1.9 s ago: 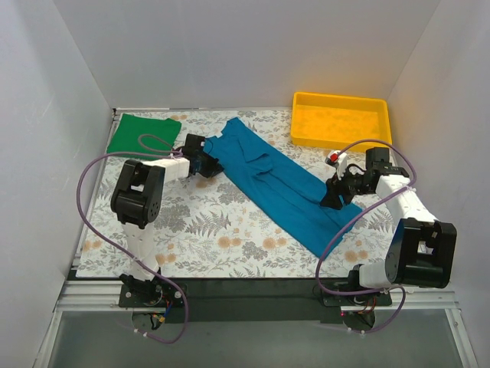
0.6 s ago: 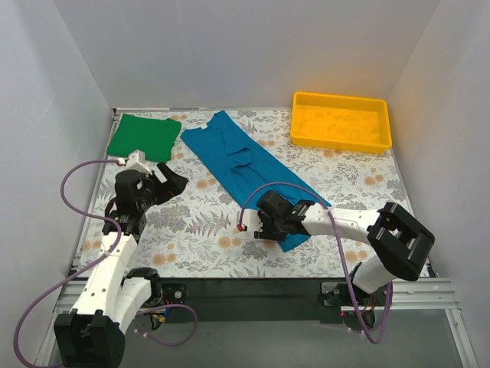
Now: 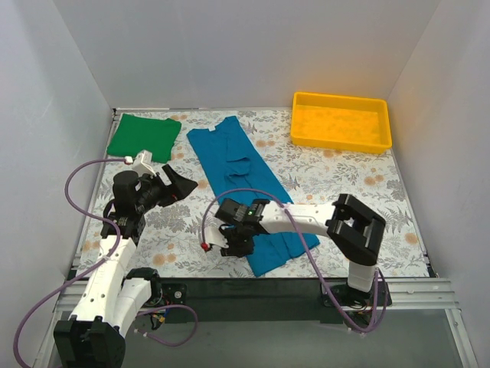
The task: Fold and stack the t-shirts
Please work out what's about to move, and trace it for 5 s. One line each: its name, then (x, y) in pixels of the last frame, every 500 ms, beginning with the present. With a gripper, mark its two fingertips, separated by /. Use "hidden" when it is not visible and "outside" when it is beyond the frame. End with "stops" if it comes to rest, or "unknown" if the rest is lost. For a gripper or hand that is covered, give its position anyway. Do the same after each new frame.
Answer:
blue t-shirt: (250, 196) (250, 196) (249, 194) (247, 187) (247, 186) (247, 186) (247, 186) (247, 186) (242, 184) (242, 184) (240, 174)
robot's left gripper: (180, 189)/(197, 182) (196, 199)/(208, 190) (205, 174)/(211, 169) (206, 155)/(209, 153) (193, 164)/(214, 165) (245, 234)/(250, 255) (246, 245)/(249, 261) (250, 247)/(251, 252) (243, 247)/(243, 249) (243, 250)/(243, 252) (243, 241)/(243, 244)
robot's right gripper: (240, 256)/(238, 249) (288, 197)/(297, 176) (295, 202)/(303, 189) (296, 202)/(303, 190) (285, 219)/(286, 194) (297, 242)/(289, 219) (299, 239)/(293, 216) (299, 241)/(292, 220) (293, 252)/(284, 236) (283, 240)/(283, 240) (278, 228)/(278, 228)

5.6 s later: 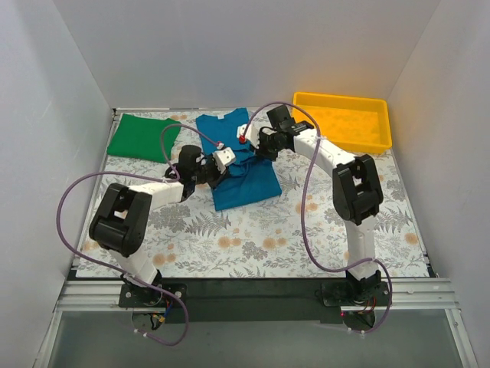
blue t-shirt: (238, 161) (238, 159) (237, 158) (237, 157) (235, 156) (233, 154) (233, 154) (234, 159) (248, 195) (253, 203) (251, 191)
robot's left gripper: (230, 174)/(231, 175) (224, 166)/(225, 167) (221, 160)/(223, 162) (221, 156)/(223, 158) (203, 130)/(221, 143) (225, 197)/(231, 215) (225, 189)/(230, 204) (226, 194)/(227, 196) (246, 248)/(246, 250) (240, 237)/(241, 239) (225, 171)/(227, 173)
robot's right gripper: (257, 158)/(257, 158) (256, 158)/(256, 158) (253, 147)/(253, 147) (253, 147)/(253, 147) (257, 154)/(264, 136) (274, 202)/(269, 184) (271, 192)/(268, 175) (268, 185)/(268, 185) (294, 241)/(294, 241) (284, 214)/(284, 214) (262, 159)/(262, 159)

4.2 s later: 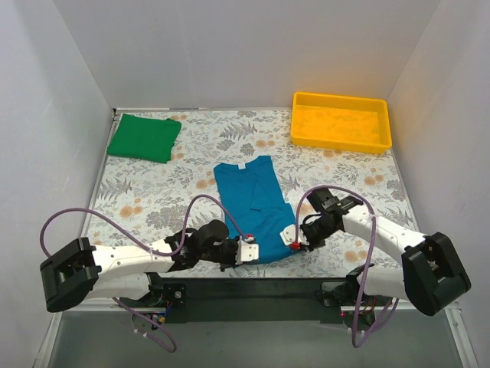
blue t-shirt: (254, 212) (252, 199) (250, 187) (248, 174) (248, 161) (248, 157) (248, 153) (248, 153) (249, 156) (251, 179) (252, 199)
robot's left gripper: (249, 259)/(249, 262) (231, 204)/(232, 206) (225, 166)/(226, 168) (226, 151)/(227, 153) (226, 141)/(228, 142) (220, 129)/(230, 135) (194, 111)/(219, 114) (212, 165)/(227, 159) (224, 149)/(227, 147) (227, 207)/(229, 205) (202, 229)/(215, 211)
robot's right gripper: (298, 249)/(298, 249) (272, 187)/(272, 187) (265, 157)/(265, 157) (265, 151)/(265, 151) (266, 137)/(266, 137) (269, 134)/(272, 131) (258, 138)/(267, 126) (266, 178)/(268, 173) (284, 183)/(287, 179) (295, 179)/(298, 174) (289, 185)/(292, 179)

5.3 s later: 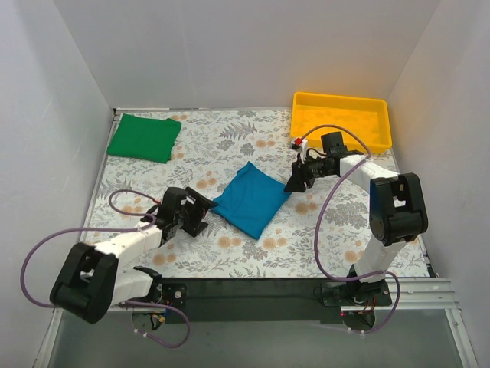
blue t-shirt: (252, 199) (252, 199) (254, 199) (237, 189) (196, 163) (184, 145) (176, 132) (172, 130) (170, 129) (166, 131) (160, 133)
robot's left gripper: (206, 224)/(217, 204) (215, 209)/(222, 196) (221, 203)/(223, 201) (210, 177)/(212, 177) (177, 142)/(180, 142) (164, 123)/(166, 123) (155, 109)/(157, 109) (149, 108)/(152, 109) (148, 110)/(151, 110) (142, 108)/(145, 108) (135, 106)/(138, 107)

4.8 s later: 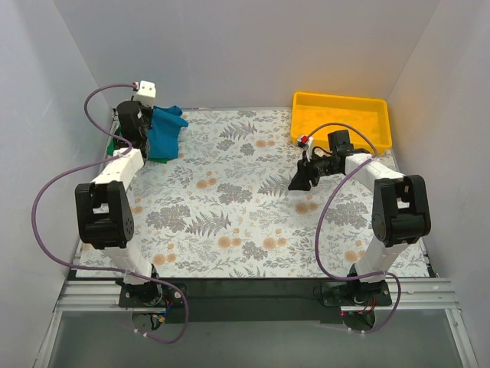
blue t-shirt: (162, 133) (158, 133) (151, 134) (148, 135) stops
robot's left gripper: (138, 109)/(141, 110) (133, 105)/(136, 106) (103, 112)/(128, 108) (118, 113)/(138, 100) (157, 162)/(164, 147) (160, 156)/(164, 143) (163, 151)/(164, 149) (155, 148)/(156, 146) (156, 147)/(157, 143) (160, 142)/(161, 140) (164, 151)/(165, 149)

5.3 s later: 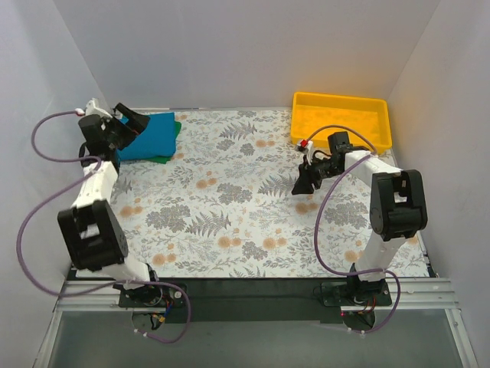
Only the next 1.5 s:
robot's left gripper: (132, 133)/(148, 117) (159, 170)/(179, 162) (161, 179)/(182, 172) (160, 178)/(182, 172)
robot's right gripper: (292, 192)/(295, 186) (320, 181)/(338, 165) (359, 169)/(388, 170) (361, 179)/(390, 182)

